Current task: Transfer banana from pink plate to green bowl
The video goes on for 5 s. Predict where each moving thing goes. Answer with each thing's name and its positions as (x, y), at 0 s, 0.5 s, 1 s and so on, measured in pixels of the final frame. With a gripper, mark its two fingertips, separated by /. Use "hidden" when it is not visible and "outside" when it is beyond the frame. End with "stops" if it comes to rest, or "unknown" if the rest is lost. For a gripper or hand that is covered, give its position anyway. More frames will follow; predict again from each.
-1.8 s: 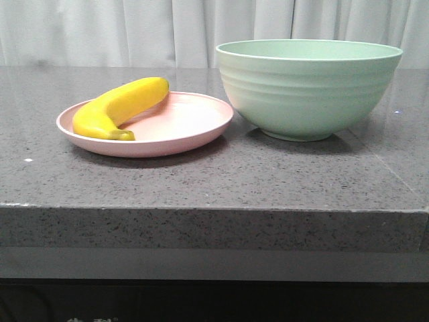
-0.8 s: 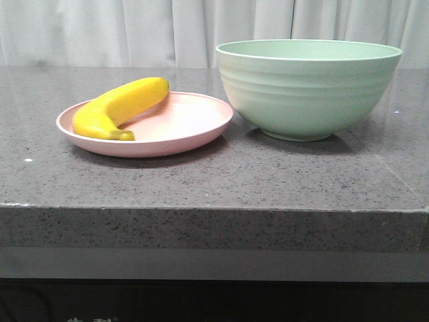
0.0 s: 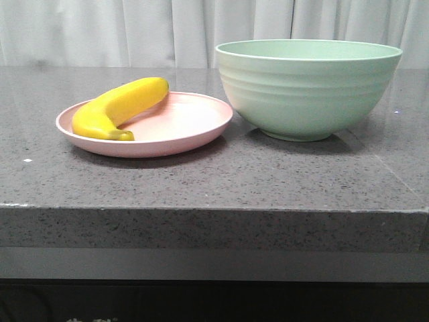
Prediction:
yellow banana: (119, 106) (119, 106) (119, 106) (119, 106) (119, 106) (119, 106) (122, 107) (120, 68) (98, 26) (89, 8) (99, 4)
robot's left gripper: outside outside outside outside/(40, 24) (68, 92)/(114, 91) (75, 113)/(119, 114) (80, 122)/(121, 123) (94, 105)/(117, 105) outside outside outside

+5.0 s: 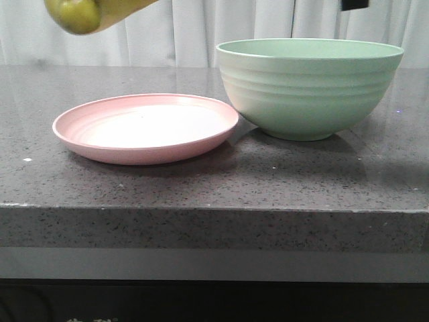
yellow banana: (99, 4) (96, 2) (185, 2) (247, 11) (273, 33) (299, 55) (309, 64) stops
robot's right gripper: outside outside outside outside outside/(341, 4) outside/(345, 7) outside outside outside outside outside

